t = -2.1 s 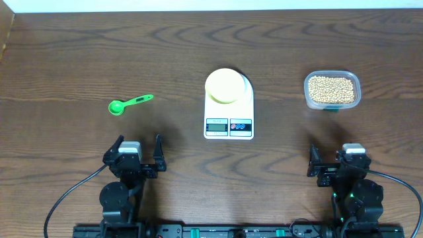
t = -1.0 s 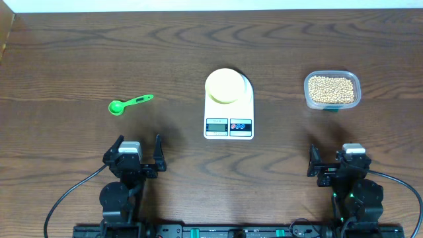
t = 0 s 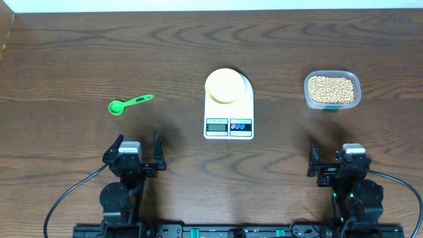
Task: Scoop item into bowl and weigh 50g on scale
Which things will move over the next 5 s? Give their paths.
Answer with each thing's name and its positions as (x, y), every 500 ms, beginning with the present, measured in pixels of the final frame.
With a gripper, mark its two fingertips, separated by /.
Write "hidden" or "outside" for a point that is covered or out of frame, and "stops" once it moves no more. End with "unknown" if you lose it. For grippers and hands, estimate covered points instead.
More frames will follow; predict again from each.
robot's left gripper: (123, 134)/(157, 135) (100, 115)/(141, 115) (101, 78)/(141, 80) (101, 94)/(138, 91) (80, 109)/(115, 98) (85, 121)/(115, 110) (88, 117)/(117, 107) (81, 116)/(110, 105) (79, 118)/(107, 106) (83, 113)/(110, 102) (87, 115)/(113, 104)
robot's right gripper: (312, 147)/(348, 146) (312, 147)/(348, 146) (316, 142)/(354, 142) (325, 131)/(368, 127) (291, 71)/(328, 56) (258, 91)/(284, 80) (257, 95)/(283, 83) stops

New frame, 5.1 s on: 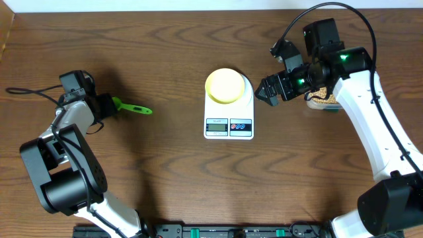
green measuring scoop: (128, 107) (135, 94) (142, 80) (186, 70) (209, 68) (212, 68) (213, 68) (216, 67) (238, 61) hidden hidden
robot's left gripper: (90, 113)/(110, 105) (100, 109)/(101, 109) (120, 88)/(120, 88) (172, 67)/(173, 67) (190, 66)/(191, 66) (194, 66)/(195, 65) (194, 66)/(195, 65) (193, 66)/(196, 65) (191, 81)/(205, 79) (227, 125)/(241, 133) (232, 130)/(245, 137)
robot's right gripper: (257, 94)/(283, 83) (257, 93)/(283, 83) (247, 81)/(271, 71) (214, 85)/(229, 73) (213, 81)/(224, 72) (214, 78)/(223, 70) (217, 70)/(222, 66) (219, 66)/(219, 66) (241, 60)/(241, 60) (292, 65)/(292, 65) (313, 74)/(313, 74)

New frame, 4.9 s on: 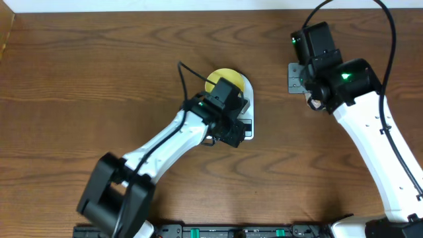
robot's left gripper: (231, 130)/(244, 137) (237, 125)/(251, 133) (235, 127)/(248, 136) (234, 125)/(247, 133) (234, 125)/(247, 134) (236, 124)/(249, 133) (234, 123)/(247, 132) (214, 110)/(245, 130) (192, 126)/(224, 146) (190, 120)/(223, 141) (191, 121)/(224, 142)
robot's right gripper: (308, 74)/(308, 74) (318, 75)/(318, 75) (318, 75)/(318, 75) (318, 75)/(318, 75) (317, 75)/(317, 75) (317, 75)/(317, 75) (317, 73)/(317, 73) (320, 75)/(320, 75) (338, 77)/(338, 77) (344, 74)/(344, 74) (352, 68)/(352, 68)

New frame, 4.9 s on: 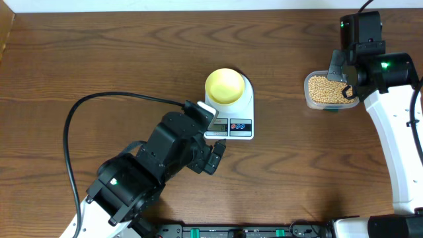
green measuring scoop: hidden hidden hidden hidden (341, 94) (342, 96) (342, 98) (341, 97) (341, 90) (329, 80) (283, 75)
robot's right gripper: (352, 66)/(352, 66) (345, 78)/(345, 78) (350, 79)/(350, 79) (343, 85)/(343, 85) (333, 94)/(333, 94) (340, 96)/(340, 96) (344, 97)/(344, 97) (345, 99)/(345, 99) (346, 91)/(346, 91) (341, 82)/(341, 82) (284, 74)/(284, 74)

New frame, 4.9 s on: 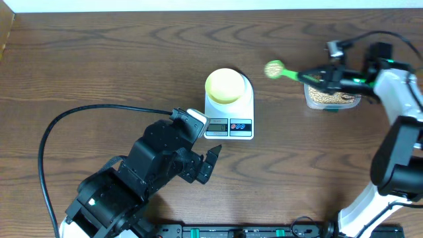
green measuring scoop: (291, 74) (252, 78) (240, 83) (238, 79) hidden hidden hidden (349, 89) (343, 93) (339, 97) (339, 96)
robot's right gripper: (295, 75)/(295, 75) (256, 78)/(256, 78) (236, 89)/(236, 89) (238, 76)/(238, 76) (235, 80)/(235, 80) (235, 79)/(235, 79) (298, 57)/(298, 57) (347, 82)/(347, 82) (340, 95)/(340, 95) (337, 95)/(337, 95) (342, 93)/(342, 93)

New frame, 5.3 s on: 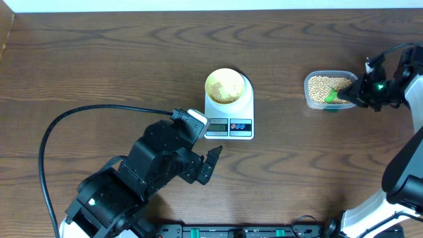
green measuring scoop: (338, 95) (345, 95) (350, 87) (335, 77) (288, 73) (251, 73) (236, 82) (238, 86) (237, 84) (232, 81) (230, 80)
robot's right gripper: (340, 94)/(340, 94) (346, 97)/(346, 97) (360, 90)/(360, 90) (348, 77)/(348, 77) (288, 75)/(288, 75) (257, 72)/(257, 72) (239, 81)/(239, 81) (243, 87)/(243, 87) (233, 82)/(233, 82) (234, 85)/(234, 85) (237, 81)/(237, 81)

